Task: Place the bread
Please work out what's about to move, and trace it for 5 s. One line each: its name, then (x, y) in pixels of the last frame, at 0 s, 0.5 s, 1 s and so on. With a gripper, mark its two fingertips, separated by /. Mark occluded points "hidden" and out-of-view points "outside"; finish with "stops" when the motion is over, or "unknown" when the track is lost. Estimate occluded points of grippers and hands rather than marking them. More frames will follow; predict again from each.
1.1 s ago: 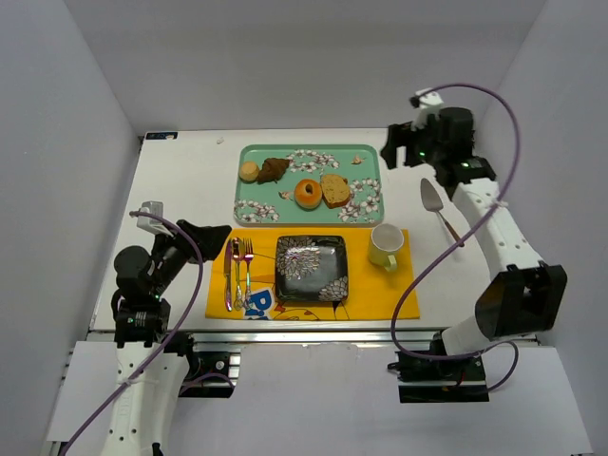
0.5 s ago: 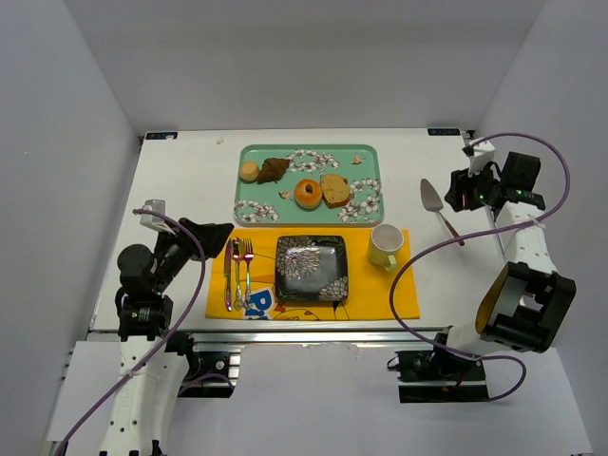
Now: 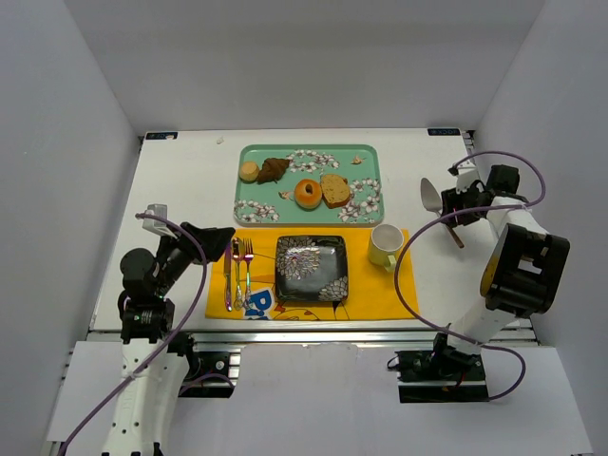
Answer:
metal cake server with wooden handle: (440, 209) (440, 209) (440, 209) (440, 209) (440, 209) (440, 209) (430, 190) (408, 148) (333, 146) (319, 161) (312, 166)
robot's right gripper: (441, 219)/(456, 213) (440, 231)/(453, 226) (440, 233)/(451, 229) (442, 231)/(452, 228) (443, 230)/(453, 228) (443, 231)/(453, 229) (447, 231)/(450, 230) (431, 176)/(435, 174) (354, 154)/(356, 151) (340, 169)/(341, 166) (334, 170)/(335, 166)

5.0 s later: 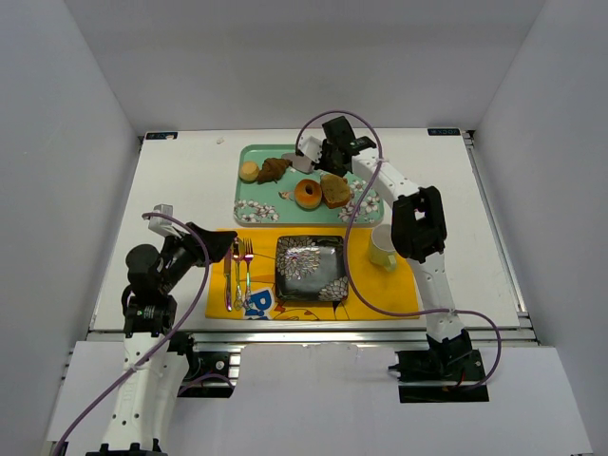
metal cake server with wooden handle: (312, 166) (302, 170) (297, 173) (298, 176) (306, 170) (306, 168) (327, 242) (335, 263) (345, 257) (400, 187) (444, 201)
dark brown croissant: (273, 170) (272, 170) (273, 172) (275, 173) (283, 163) (281, 156) (302, 233) (309, 260) (304, 269) stops
robot's right gripper: (334, 170)/(335, 166) (324, 174)/(325, 171) (318, 180)/(318, 177) (321, 183)/(322, 180) (324, 178)/(326, 175) (333, 177)/(334, 174) (359, 246)/(360, 242) (365, 268)/(365, 263) (373, 251)/(372, 246) (405, 189)/(408, 185) (451, 233)/(455, 232)

